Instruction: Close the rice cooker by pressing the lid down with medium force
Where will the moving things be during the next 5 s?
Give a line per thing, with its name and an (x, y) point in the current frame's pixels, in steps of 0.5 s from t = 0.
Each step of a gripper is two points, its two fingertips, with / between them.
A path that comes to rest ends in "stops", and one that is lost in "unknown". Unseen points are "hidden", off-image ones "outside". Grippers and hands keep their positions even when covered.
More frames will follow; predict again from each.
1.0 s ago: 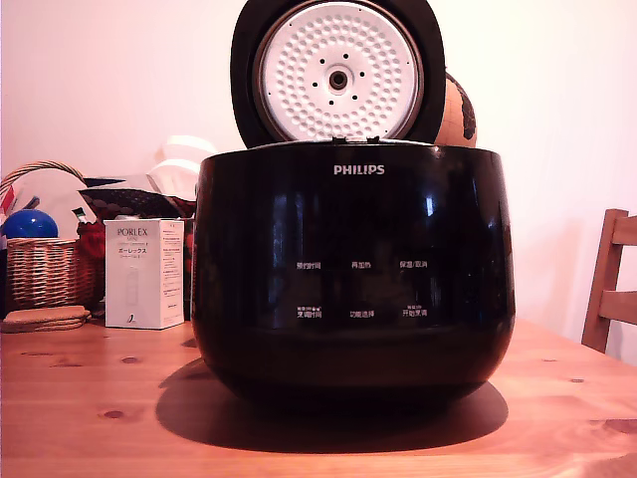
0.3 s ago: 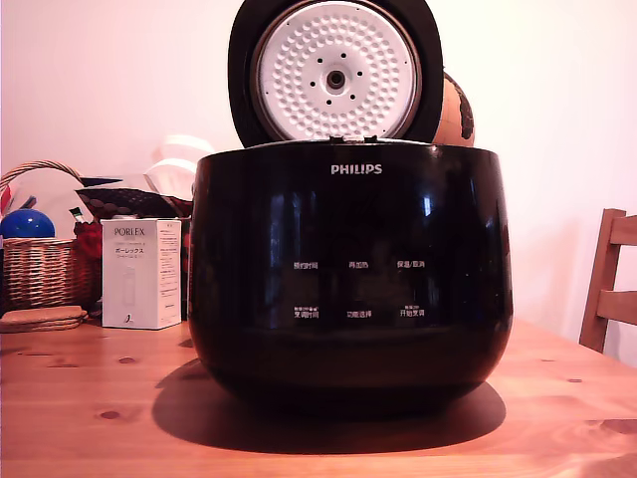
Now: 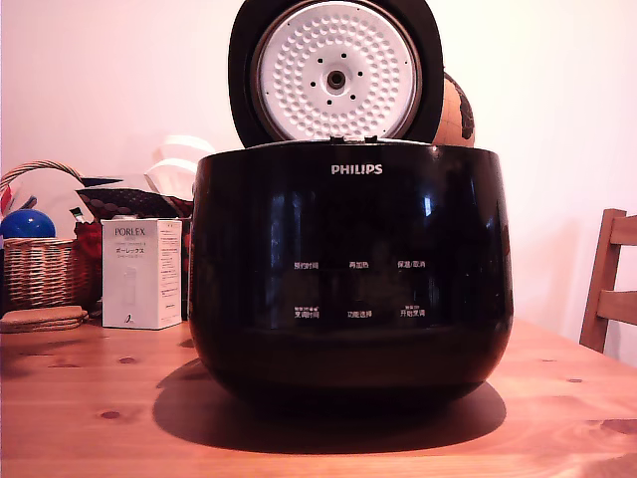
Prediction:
black rice cooker lid: (334, 70) (334, 70) (334, 70) (334, 70) (334, 68) (338, 67) (341, 66) (345, 66) (347, 69) (349, 71) (352, 85)
black robot gripper: outside outside (317, 42)/(323, 25) (346, 54)/(354, 39) (358, 64)/(365, 49) (360, 55)/(368, 41) (362, 44)/(370, 31) (362, 35)/(370, 22) (349, 40)/(358, 27) (337, 45)/(346, 32) (324, 65)/(334, 55)

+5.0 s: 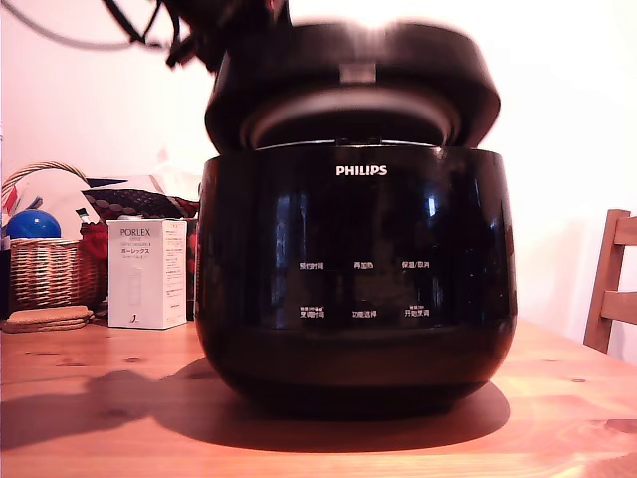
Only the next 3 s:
black rice cooker lid: (352, 89) (354, 106) (353, 111) (353, 113) stops
black robot gripper: (323, 70)/(333, 60) (326, 98)/(336, 88) (328, 102)/(338, 93) (329, 104)/(339, 96) (330, 107)/(340, 99) (330, 110)/(340, 103) (238, 43)/(243, 36)

